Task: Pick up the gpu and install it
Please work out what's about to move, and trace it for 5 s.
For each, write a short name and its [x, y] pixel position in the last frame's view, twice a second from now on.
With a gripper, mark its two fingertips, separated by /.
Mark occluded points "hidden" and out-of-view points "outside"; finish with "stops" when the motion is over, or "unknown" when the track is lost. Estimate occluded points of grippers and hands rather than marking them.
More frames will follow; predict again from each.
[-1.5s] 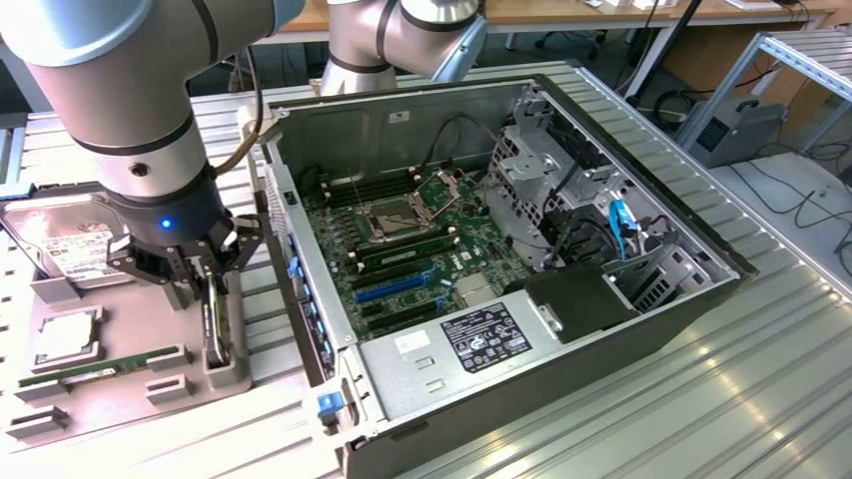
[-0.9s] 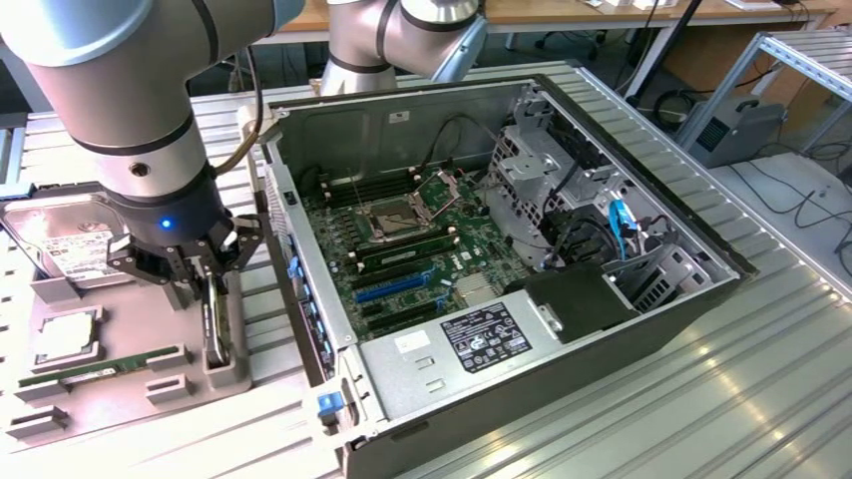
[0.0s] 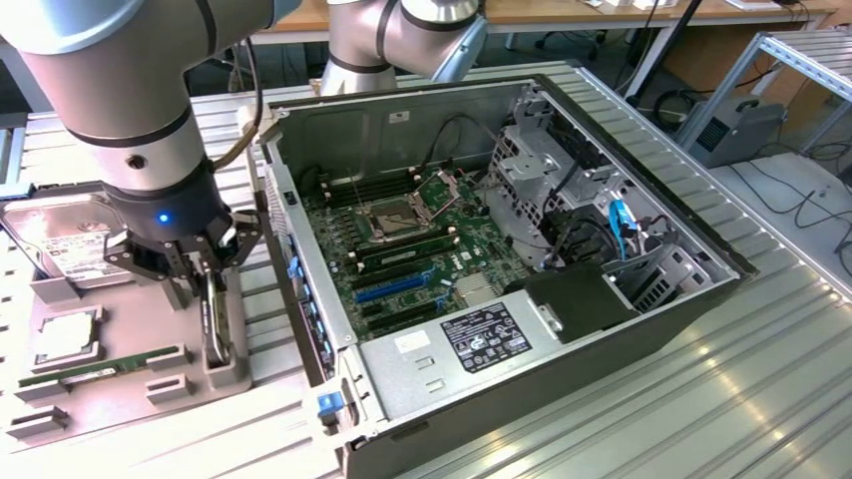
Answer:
gripper: [220, 286]/[202, 290] [219, 284]/[201, 287] [218, 282]/[200, 286] [218, 280]/[200, 284] [217, 279]/[199, 282] [217, 277]/[198, 280] [216, 275]/[197, 279] stops

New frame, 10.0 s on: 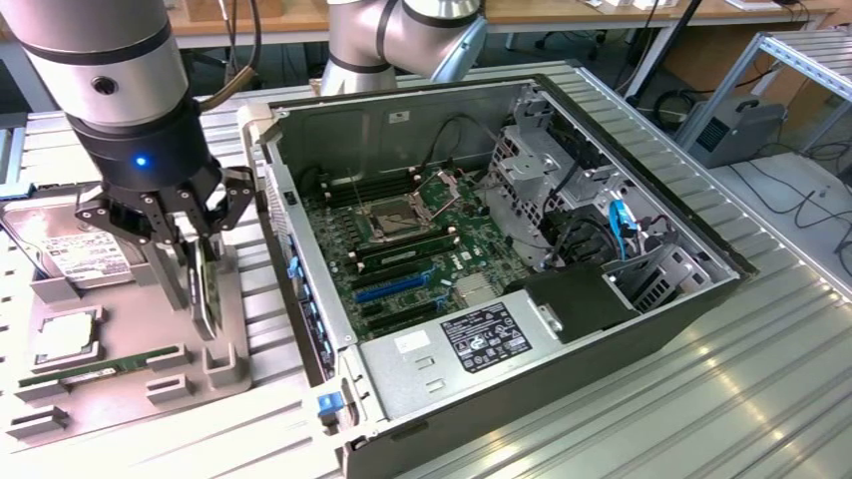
graphics card: [205, 285] [204, 282] [203, 280] [201, 277] [200, 273] [197, 263] [194, 255] [192, 250] [192, 247] stops
gripper: [209, 254]/[190, 258] [209, 252]/[189, 256] [208, 250]/[188, 254] [207, 248]/[187, 251] [206, 242]/[185, 245] [203, 232]/[182, 235] [199, 218]/[177, 222] [198, 216]/[176, 220] [197, 214]/[175, 217] stops

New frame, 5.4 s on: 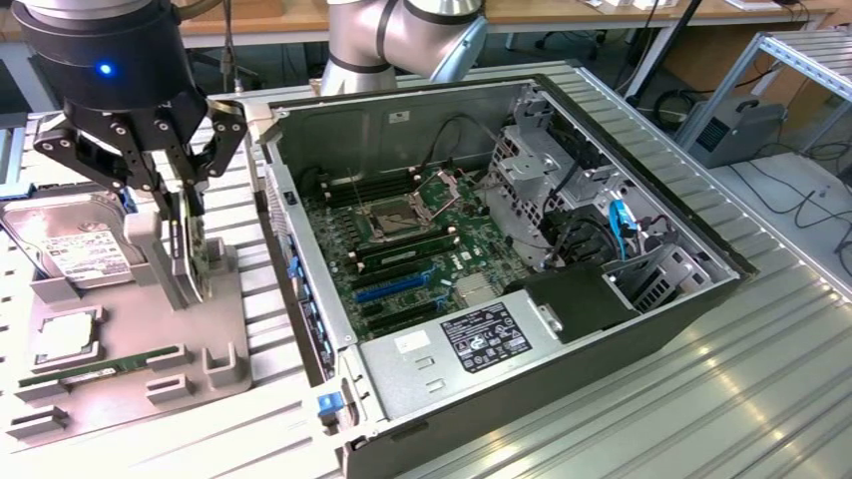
graphics card: [190, 241] [190, 239] [189, 236] [189, 234] [188, 232] [186, 228] [185, 224] [184, 222] [183, 219] stops
gripper: [196, 208]/[173, 211] [195, 205]/[172, 209] [194, 203]/[172, 207] [194, 201]/[171, 205] [193, 198]/[170, 201] [192, 194]/[168, 198] [191, 191]/[167, 194] [190, 188]/[166, 192] [189, 186]/[165, 189] stops

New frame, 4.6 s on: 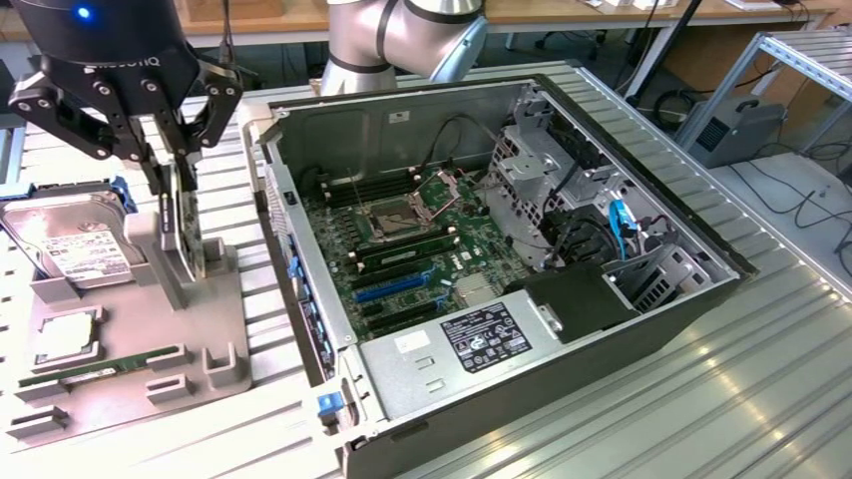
graphics card: [182, 216] [181, 214] [180, 211] [179, 208] [178, 204] [176, 201] [175, 199] [175, 197] [174, 195] stops
gripper: [188, 182]/[164, 186] [187, 179]/[163, 183] [187, 176]/[162, 180] [186, 174]/[161, 177] [185, 171]/[160, 174] [184, 168]/[159, 171] [183, 165]/[158, 168] [183, 163]/[157, 166] [181, 160]/[156, 164] stops

